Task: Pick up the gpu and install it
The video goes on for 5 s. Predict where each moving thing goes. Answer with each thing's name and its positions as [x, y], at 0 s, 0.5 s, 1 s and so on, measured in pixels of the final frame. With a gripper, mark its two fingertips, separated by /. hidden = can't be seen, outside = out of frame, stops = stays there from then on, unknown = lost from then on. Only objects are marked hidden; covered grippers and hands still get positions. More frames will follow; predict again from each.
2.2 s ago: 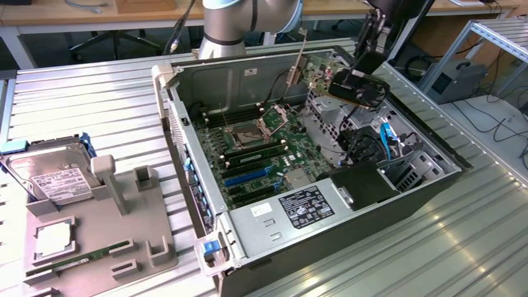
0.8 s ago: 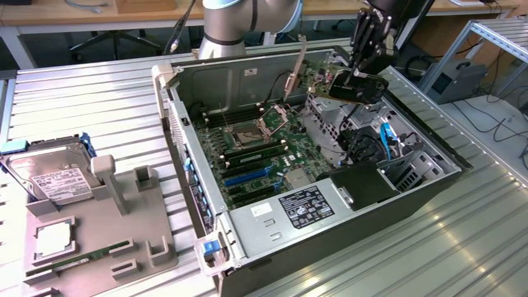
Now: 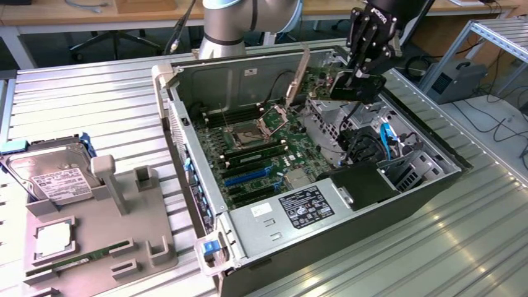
green graphics card with black cooler: [338, 83] [338, 83] [338, 83] [339, 85] [338, 87] [334, 89] [331, 91] [328, 94] [325, 96] stops
black two-finger gripper: [356, 86]/[351, 81] [356, 86]/[351, 81] [356, 86]/[351, 81] [357, 87]/[352, 82] [356, 89]/[351, 84] [353, 92]/[348, 87] [350, 94]/[346, 89] [347, 96]/[343, 91] [345, 98]/[341, 93] stops

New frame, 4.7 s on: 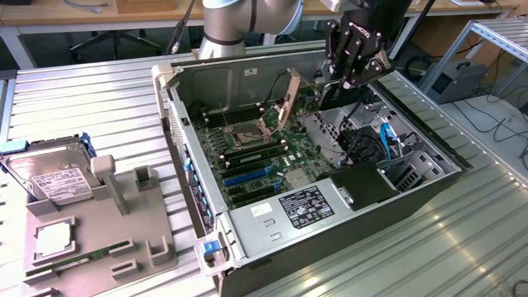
green graphics card with black cooler: [324, 97] [324, 98] [323, 98] [323, 99] [321, 101] [318, 104] [314, 107] [310, 109] [306, 111] stops
black two-finger gripper: [344, 99]/[340, 94] [344, 100]/[339, 95] [343, 101]/[339, 96] [342, 103]/[338, 98] [340, 104]/[336, 99] [338, 106]/[334, 101] [334, 108]/[330, 103] [329, 110]/[326, 105] [325, 112]/[322, 107] stops

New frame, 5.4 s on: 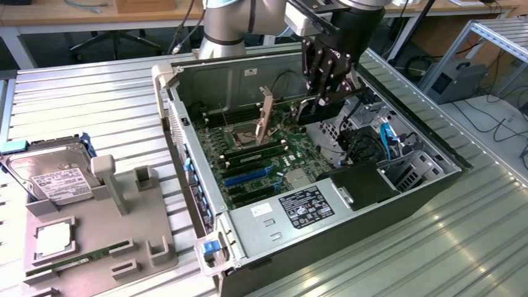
green graphics card with black cooler: [301, 114] [301, 114] [300, 114] [300, 114] [300, 115] [298, 117] [296, 119] [294, 120] stops
black two-finger gripper: [320, 115]/[317, 110] [320, 115]/[316, 110] [319, 115]/[316, 110] [319, 115]/[316, 110] [319, 116]/[315, 111] [316, 117]/[313, 112] [314, 119]/[311, 114] [312, 120]/[308, 115] stops

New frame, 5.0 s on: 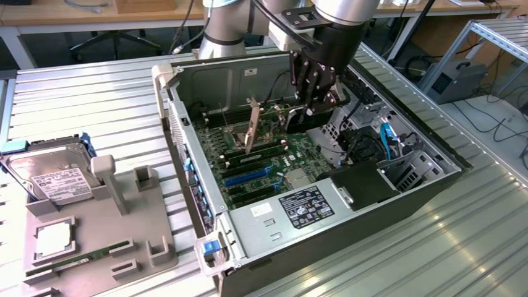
green graphics card with black cooler: [291, 122] [289, 123] [287, 125] [284, 127] [283, 128] [283, 128] [283, 129] [282, 131] [281, 133] [279, 135] [278, 137]
black two-finger gripper: [309, 122]/[305, 117] [307, 123]/[303, 118] [304, 125]/[301, 120] [302, 127]/[298, 122] [301, 128]/[297, 123] [300, 129]/[296, 124] [299, 130]/[296, 125] [298, 132]/[295, 127] [297, 134]/[294, 129] [296, 136]/[293, 131] [294, 138]/[291, 133]

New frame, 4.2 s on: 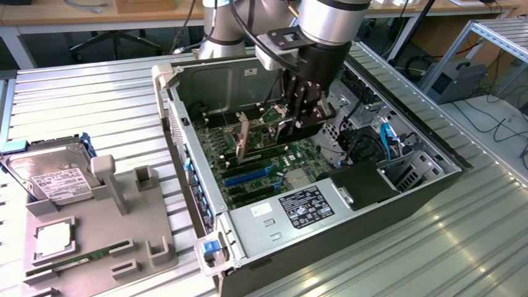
green graphics card with black cooler: [280, 134] [279, 136] [277, 138] [276, 140] [275, 142] [274, 145] [272, 147] [269, 149] [266, 150] [263, 152] [261, 153]
black two-finger gripper: [297, 134]/[294, 130] [295, 137]/[292, 132] [294, 139]/[290, 134] [292, 140]/[289, 135] [292, 142]/[288, 137] [290, 145]/[287, 140] [288, 147]/[285, 142] [285, 149]/[282, 144] [282, 150]/[279, 145] [279, 152]/[276, 147] [276, 153]/[273, 148]

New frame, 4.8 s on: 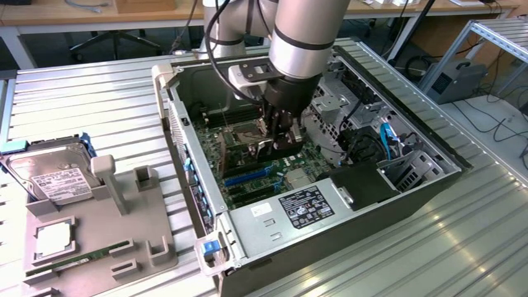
green graphics card with black cooler: [262, 153] [260, 154] [258, 156] [256, 158] [254, 160] [251, 160] [248, 161] [247, 163] stops
black two-finger gripper: [277, 153]/[274, 148] [275, 154]/[272, 149] [273, 156]/[270, 151] [271, 158]/[268, 153] [269, 160]/[266, 155] [265, 160]/[263, 155] [262, 161]/[260, 156] [261, 163]/[258, 158] stops

